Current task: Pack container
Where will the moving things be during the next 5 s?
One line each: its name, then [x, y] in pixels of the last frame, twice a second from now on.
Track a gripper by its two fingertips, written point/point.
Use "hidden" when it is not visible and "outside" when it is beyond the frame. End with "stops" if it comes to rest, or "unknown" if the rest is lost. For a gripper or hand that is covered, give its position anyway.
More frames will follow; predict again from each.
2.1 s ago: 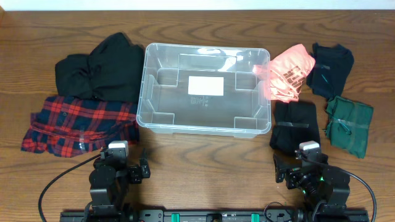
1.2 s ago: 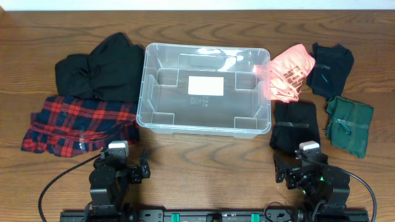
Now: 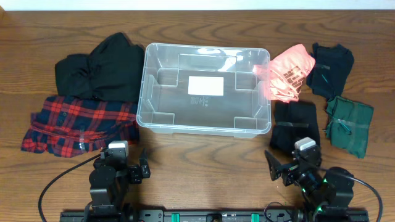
small black folded garment: [295, 128] [295, 128] [295, 128] [295, 128] [295, 128] [299, 118] [248, 86] [181, 84] [179, 93] stops
right gripper: [266, 151]/[302, 138] [276, 130]/[299, 120] [296, 109]/[310, 101] [304, 108]/[313, 101] [304, 116]/[309, 112] [317, 112]/[319, 107] [262, 88]/[263, 82] [197, 81]/[199, 76] [190, 83]/[191, 70] [277, 82]/[271, 71] [374, 120]/[365, 107]

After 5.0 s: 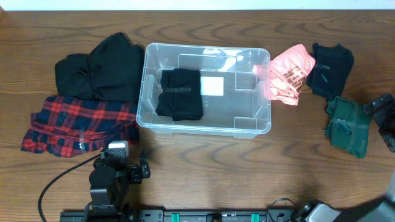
green folded garment: [349, 126] [348, 125] [341, 120] [316, 90] [225, 71] [201, 84] [205, 88] [208, 89] stops
right gripper: [374, 120]/[365, 107] [366, 132]/[363, 118] [354, 131]/[355, 126] [327, 97]/[329, 92] [238, 78]/[238, 73] [210, 88]/[212, 83] [220, 91]/[222, 80] [290, 79]/[294, 64] [320, 83]/[320, 70] [336, 88]/[333, 78] [339, 82]/[339, 75]

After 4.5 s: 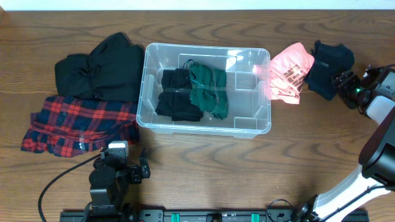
navy folded garment: [330, 69] [335, 68] [341, 67] [282, 68] [247, 82] [232, 94] [235, 95] stops
pink printed shirt: [288, 74] [288, 74] [288, 74] [288, 74] [288, 74] [288, 74] [288, 74] [290, 74] [296, 77] [285, 77] [216, 71]
right gripper: [336, 88]/[333, 78] [339, 82]/[339, 75] [343, 76]/[345, 72] [289, 79]/[290, 73] [256, 86]/[258, 79] [259, 86]/[261, 72] [301, 74]/[301, 63] [298, 76]/[296, 68] [303, 75]/[303, 69] [292, 74]/[293, 69] [226, 74]/[224, 67]

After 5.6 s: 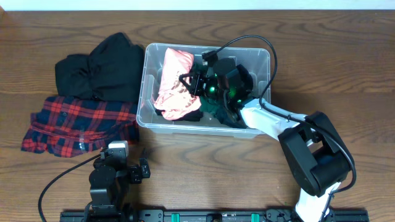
right gripper: [183, 84]/[180, 77] [217, 76]/[211, 65] [273, 103]/[270, 81] [282, 125]/[278, 102] [284, 131]/[279, 105] [287, 135]/[280, 108] [290, 138]/[304, 122] [294, 140]/[333, 138] [288, 148]/[327, 148] [284, 150]/[324, 149] [281, 152]/[321, 150]

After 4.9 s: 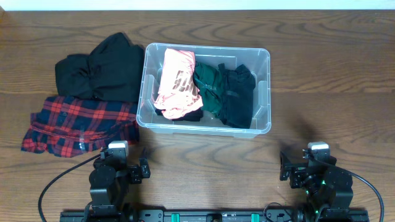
left gripper: [102, 149]/[144, 149] [102, 149]/[144, 149] [102, 149]/[144, 149] [102, 149]/[144, 149] [102, 149]/[144, 149] [100, 145]/[142, 145] [90, 127]/[130, 126] [79, 108]/[118, 107] [41, 125]/[49, 139] [41, 131]/[48, 143] [46, 126]/[52, 135]

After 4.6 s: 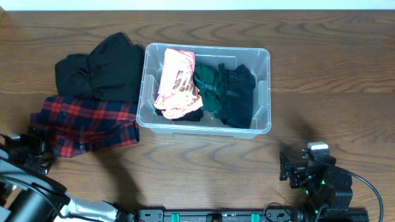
red plaid shirt: [82, 126] [84, 126] [92, 125] [134, 107] [175, 90] [210, 76] [206, 82] [205, 84] stops
left gripper: [41, 131]/[48, 143] [47, 126]/[52, 134] [60, 118]/[62, 123] [110, 99]/[114, 103] [161, 80]/[165, 84] [203, 64]/[208, 69] [189, 69]/[200, 76] [179, 68]/[197, 74] [176, 66]/[192, 71] [87, 53]/[102, 67] [60, 73]/[66, 89]

